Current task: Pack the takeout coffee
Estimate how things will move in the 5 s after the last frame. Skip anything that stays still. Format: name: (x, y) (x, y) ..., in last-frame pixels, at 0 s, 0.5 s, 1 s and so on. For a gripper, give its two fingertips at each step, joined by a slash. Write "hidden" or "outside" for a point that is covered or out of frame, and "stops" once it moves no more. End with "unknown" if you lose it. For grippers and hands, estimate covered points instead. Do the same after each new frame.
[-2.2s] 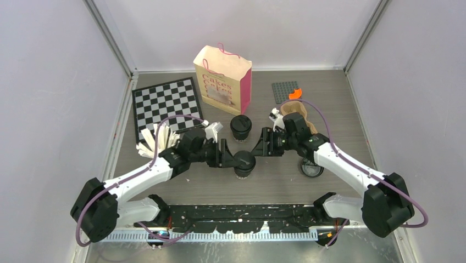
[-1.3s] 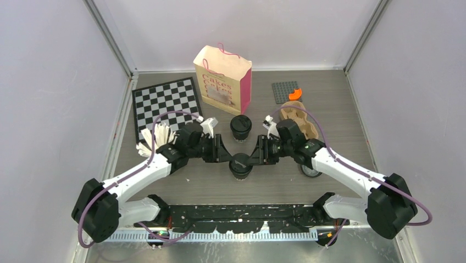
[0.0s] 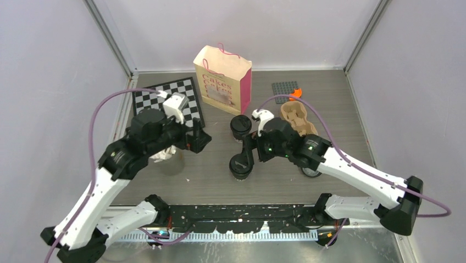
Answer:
black lidded coffee cup: (242, 166) (242, 166) (242, 166) (242, 166) (249, 155) (271, 137) stops
black lidded coffee cup: (241, 128) (241, 128) (241, 128) (241, 128) (241, 128) (241, 128) (241, 128) (241, 128) (241, 128) (242, 128) (253, 123)
robot's left gripper: (190, 128)/(211, 136) (169, 144)/(191, 153) (161, 147)/(184, 156) (161, 147)/(183, 156) (161, 147)/(184, 156) (162, 148)/(185, 157) stops
robot's right gripper: (241, 157)/(258, 149) (233, 154)/(251, 144) (230, 167)/(247, 154) (231, 168)/(247, 155) (240, 155)/(256, 145) (263, 130)/(282, 127) (264, 129)/(285, 126) (242, 125)/(261, 118) (233, 128)/(251, 118) (233, 125)/(248, 116) (246, 118)/(262, 111)

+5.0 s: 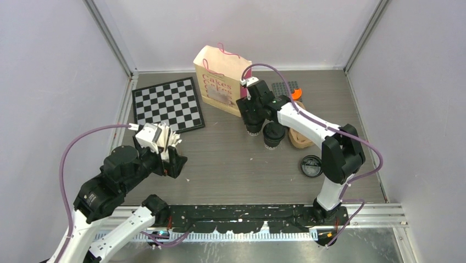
tan and pink paper bag: (224, 81) (224, 81) (224, 81) (224, 81) (224, 81) (224, 82) (224, 89) (216, 107) (221, 118) (229, 127) (229, 128)
robot's left gripper: (165, 148)/(187, 156) (166, 148)/(188, 156) (166, 146)/(189, 155) (193, 119)/(212, 117) (217, 90)/(231, 82) (212, 69)/(219, 65) (215, 64)/(215, 64) (217, 74)/(218, 74) (223, 97)/(223, 97) (223, 102)/(223, 102) (216, 105)/(216, 105)
robot's right gripper: (246, 118)/(262, 111) (247, 118)/(265, 110) (241, 82)/(260, 83) (251, 97)/(270, 96) (267, 113)/(287, 111) (264, 118)/(282, 115) (263, 116)/(282, 113) (259, 103)/(278, 100) (236, 107)/(255, 101) (239, 93)/(246, 91) (244, 99)/(251, 97)

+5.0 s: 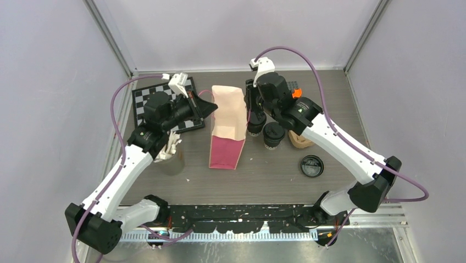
tan and pink paper bag: (229, 128) (225, 129) (225, 131) (230, 138) (232, 141) (232, 142) (232, 142) (232, 142) (231, 142) (230, 143) (223, 138)
robot's left gripper: (216, 105)/(216, 105) (209, 110)/(209, 110) (209, 116)/(210, 116) (209, 116)/(210, 116) (207, 117)/(213, 117) (203, 108)/(218, 112) (202, 102)/(219, 108) (210, 101)/(225, 104) (223, 111)/(225, 111) (218, 111)/(218, 111) (205, 109)/(206, 109)
robot's right gripper: (245, 99)/(251, 97) (255, 109)/(260, 109) (248, 117)/(253, 115) (253, 111)/(264, 108) (257, 113)/(271, 110) (255, 111)/(274, 108) (274, 95)/(294, 99) (274, 106)/(295, 109) (286, 111)/(305, 112) (288, 116)/(304, 115) (293, 118)/(307, 116)

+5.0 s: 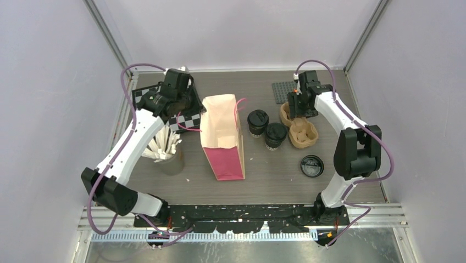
brown pulp cup carrier: (299, 125) (299, 125) (299, 125) (299, 125) (299, 125) (299, 125) (290, 110) (279, 91) (265, 75) (227, 83) (224, 97)
robot's left gripper: (204, 109)/(205, 109) (199, 113)/(204, 111) (202, 115)/(203, 115) (205, 114)/(205, 114) (201, 116)/(207, 112) (191, 120)/(204, 115) (188, 120)/(203, 116) (192, 120)/(207, 115) (191, 98)/(206, 92) (177, 111)/(193, 105) (181, 121)/(192, 117)
robot's right gripper: (292, 118)/(306, 117) (291, 120)/(303, 119) (292, 120)/(303, 119) (295, 121)/(306, 119) (295, 121)/(304, 120) (296, 122)/(302, 121) (300, 116)/(306, 115) (302, 96)/(308, 97) (265, 71)/(272, 74) (223, 77)/(228, 81) (223, 95)/(229, 98)

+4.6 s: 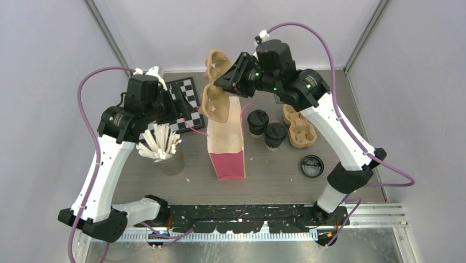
brown pulp cup carrier: (217, 86) (227, 101) (229, 114) (230, 125) (226, 119) (228, 114) (231, 110) (232, 119) (232, 127) (232, 132) (231, 136)
robot's left gripper: (176, 114)/(192, 108) (186, 122)/(193, 119) (193, 119)/(194, 118) (195, 120)/(195, 120) (197, 121)/(197, 121) (197, 121)/(198, 120) (197, 121)/(198, 120) (198, 121)/(198, 120) (198, 121)/(198, 120) (197, 123)/(197, 123) (194, 125)/(200, 122)
robot's right gripper: (217, 83)/(223, 87) (225, 99)/(232, 102) (224, 118)/(231, 119) (227, 123)/(235, 123) (223, 118)/(230, 118) (223, 112)/(230, 113) (226, 107)/(233, 108) (230, 116)/(237, 116) (229, 127)/(236, 126) (229, 136)/(236, 135) (221, 128)/(235, 126)

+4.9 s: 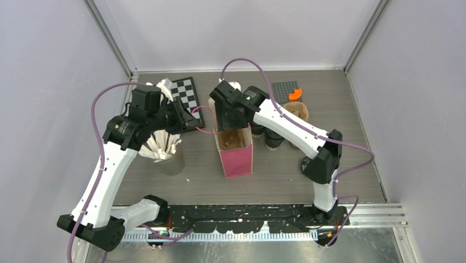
brown pulp cup carrier: (231, 135) (232, 139) (232, 143) (232, 143) (233, 145) (233, 148) stops
robot's left gripper: (194, 125)/(199, 122) (190, 124)/(202, 119) (189, 104)/(205, 102) (212, 98)/(223, 103) (220, 95)/(225, 99) (214, 108)/(215, 108) (208, 116)/(214, 117) (194, 120)/(207, 122) (189, 119)/(204, 121) stops
robot's right gripper: (222, 130)/(235, 128) (218, 114)/(232, 113) (233, 100)/(249, 99) (257, 113)/(274, 111) (259, 119)/(275, 118) (272, 114)/(289, 117) (276, 122)/(297, 124) (268, 129)/(288, 126) stops

